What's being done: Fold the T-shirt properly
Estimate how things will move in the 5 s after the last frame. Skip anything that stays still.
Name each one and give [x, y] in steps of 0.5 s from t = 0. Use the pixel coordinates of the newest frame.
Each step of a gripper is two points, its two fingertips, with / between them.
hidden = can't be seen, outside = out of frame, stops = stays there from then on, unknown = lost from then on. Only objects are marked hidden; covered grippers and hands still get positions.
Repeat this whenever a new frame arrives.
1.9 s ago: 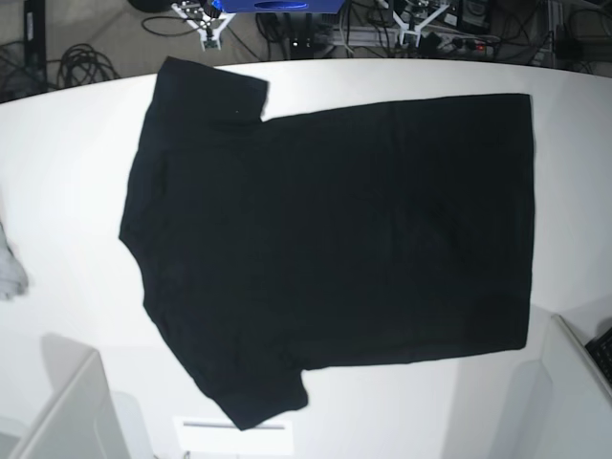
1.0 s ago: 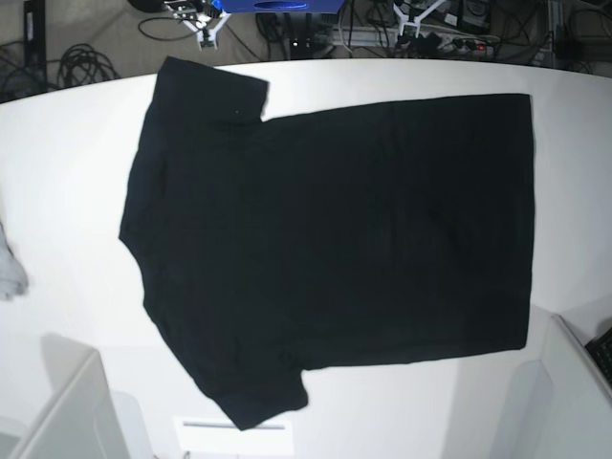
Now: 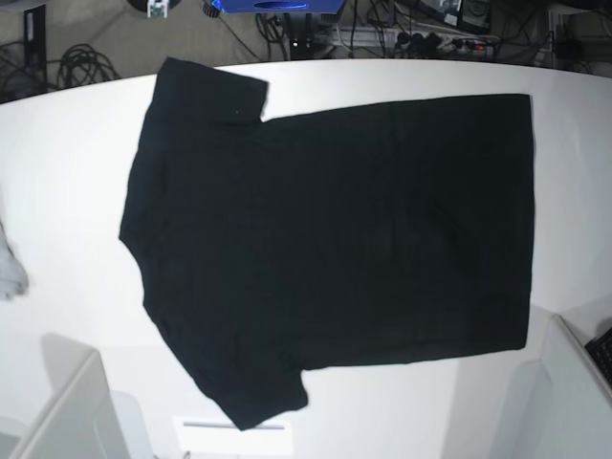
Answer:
black T-shirt: [320, 237] [320, 237] [320, 237] [320, 237] [320, 237] [320, 237] [320, 237] [321, 236] [324, 229] [327, 222] [332, 225]
robot's left gripper: outside [464, 11]/[464, 11] [484, 22]/[484, 22] [554, 95]/[554, 95] [603, 107]/[586, 111] [599, 91]/[581, 98] [553, 95]/[534, 100] [535, 105]/[516, 111] [513, 114]/[512, 114] [522, 96]/[521, 96] [522, 103]/[521, 103]
robot's right gripper: outside [107, 26]/[107, 26] [71, 82]/[71, 82] [131, 147]/[109, 140] [146, 145]/[121, 125] [164, 135]/[142, 120] [166, 119]/[165, 118] [166, 118]/[165, 118] [167, 119]/[166, 118] [167, 103]/[166, 102] [163, 124]/[162, 123]

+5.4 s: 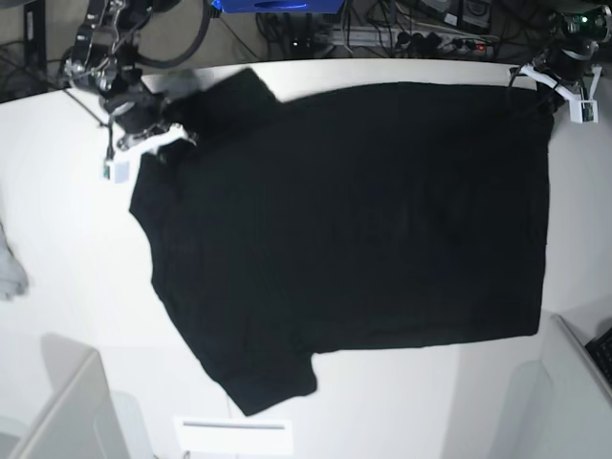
black T-shirt: [336, 227] [341, 244] [343, 258] [345, 263] stops
robot's left gripper: [541, 114]/[540, 114] [550, 139]/[549, 139] [550, 156]/[549, 156] [561, 171]/[560, 171] [566, 196]/[566, 196] [557, 191]/[556, 191] [569, 196]/[549, 200] [599, 185]/[571, 198] [590, 127]/[565, 140] [582, 138]/[557, 152] [571, 158]/[549, 175]
robot's right gripper: [174, 165]/[173, 165] [177, 221]/[176, 220] [184, 233]/[183, 232] [189, 249]/[189, 248] [197, 259]/[197, 259] [205, 266]/[204, 265] [210, 268]/[201, 262] [147, 220]/[134, 206] [158, 195]/[146, 171] [153, 206]/[140, 182] [163, 207]/[147, 185]

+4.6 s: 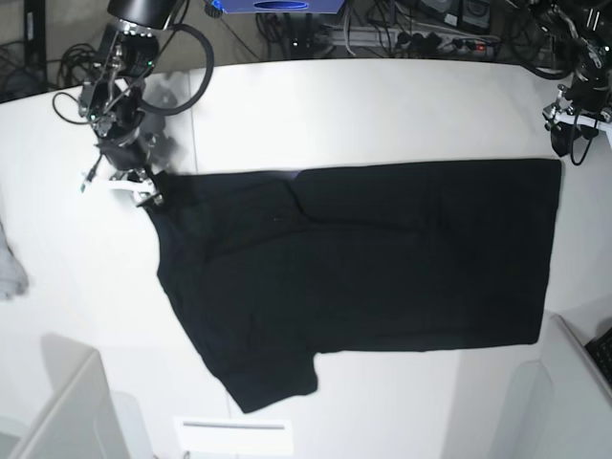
black T-shirt: [345, 266] [345, 266] [345, 266] [342, 252] [341, 229] [340, 203] [339, 188] stops
robot's left gripper: [583, 143]/[559, 157] [566, 161]/[545, 177] [550, 177]/[539, 185] [559, 168]/[558, 169] [545, 128]/[544, 128] [545, 105]/[543, 105] [540, 95]/[538, 95] [580, 92]/[546, 99] outside/[594, 117] [593, 161]/[593, 161] [586, 161]/[586, 161]
robot's right gripper: [152, 206]/[140, 183] [163, 207]/[147, 185] [162, 204]/[149, 186] [148, 182]/[147, 181] [136, 141]/[134, 139] [136, 110]/[135, 108] [136, 109]/[134, 107] [144, 120]/[129, 102] [108, 145]/[95, 126] [180, 239]/[159, 225] [183, 321]/[165, 304]

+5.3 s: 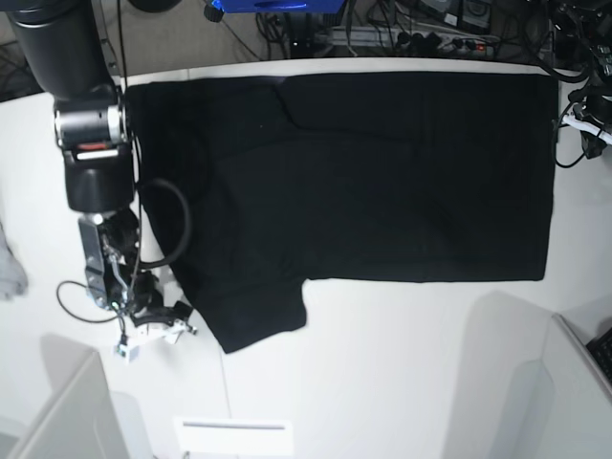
black T-shirt: [339, 188] [339, 188] [339, 188] [339, 188] [339, 188] [339, 188] [339, 188] [339, 188] [340, 185] [340, 176] [339, 164]
robot's left gripper: [588, 158]/[588, 158] [587, 157]/[587, 157] [588, 158]/[587, 158] [601, 189]/[568, 195] [578, 256]/[547, 263] [558, 274]/[531, 286] [541, 283]/[512, 292] [536, 278]/[535, 278] [546, 273]/[545, 274] [558, 249]/[557, 249] [573, 219]/[572, 219]
robot's right gripper: [178, 335]/[156, 321] [193, 318]/[170, 309] [196, 310]/[192, 309] [195, 309]/[194, 309] [195, 307]/[195, 307] [195, 307]/[195, 307] [195, 307]/[195, 307] [190, 307]/[190, 307] [190, 302]/[190, 302] [178, 302]/[178, 302] [163, 273]/[162, 273]

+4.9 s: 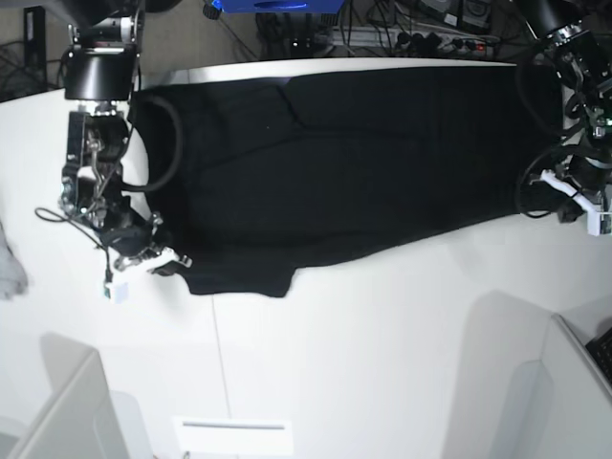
black T-shirt: [339, 168] [339, 148] [343, 138] [346, 133] [350, 129] [353, 125] [351, 140] [349, 159] [344, 177] [337, 186] [337, 186]
robot's left gripper: [561, 224]/[559, 224] [571, 190]/[570, 190] [569, 170]/[567, 170] [577, 151]/[575, 151] [577, 130]/[576, 129] [576, 128]/[574, 128] [581, 123]/[581, 123] [543, 136]/[542, 136] [517, 199]/[517, 199] [575, 197]/[574, 197] [610, 178]/[574, 183]
robot's right gripper: [169, 279]/[169, 278] [141, 246]/[140, 246] [141, 211]/[141, 211] [148, 177]/[148, 177] [152, 159]/[152, 159] [161, 154]/[151, 148] [199, 159]/[199, 159] [198, 162]/[198, 162] [178, 200]/[178, 200] [166, 225]/[166, 225] [215, 213]/[215, 213]

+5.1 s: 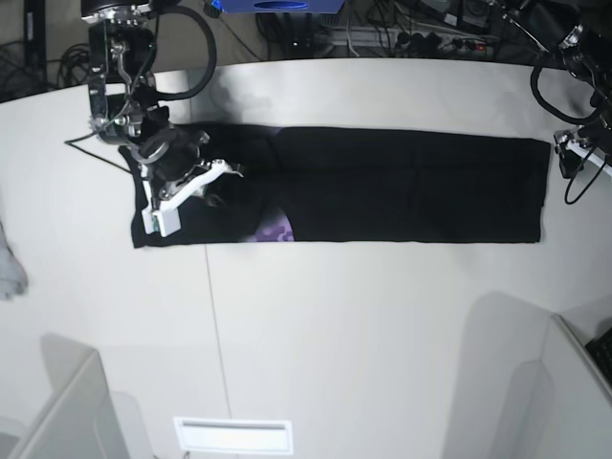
black T-shirt: [337, 186] [337, 186] [337, 186] [340, 186] [353, 183] [349, 183] [324, 183] [315, 184] [309, 184] stops
robot's left gripper: [604, 171]/[565, 178] [560, 183]/[525, 189] [551, 194]/[518, 202] [536, 194]/[533, 194] [560, 197]/[557, 197] [525, 206]/[522, 205] [449, 201]/[445, 200] [398, 196]/[394, 194] [378, 194]/[374, 192] [367, 202]/[364, 200] [356, 200]/[352, 198]
robot's right gripper: [223, 210]/[223, 210] [228, 202]/[228, 202] [229, 199]/[228, 199] [229, 195]/[228, 195] [215, 202]/[215, 202] [186, 210]/[186, 210] [185, 211]/[185, 211] [186, 200]/[186, 200] [185, 203]/[185, 203] stops

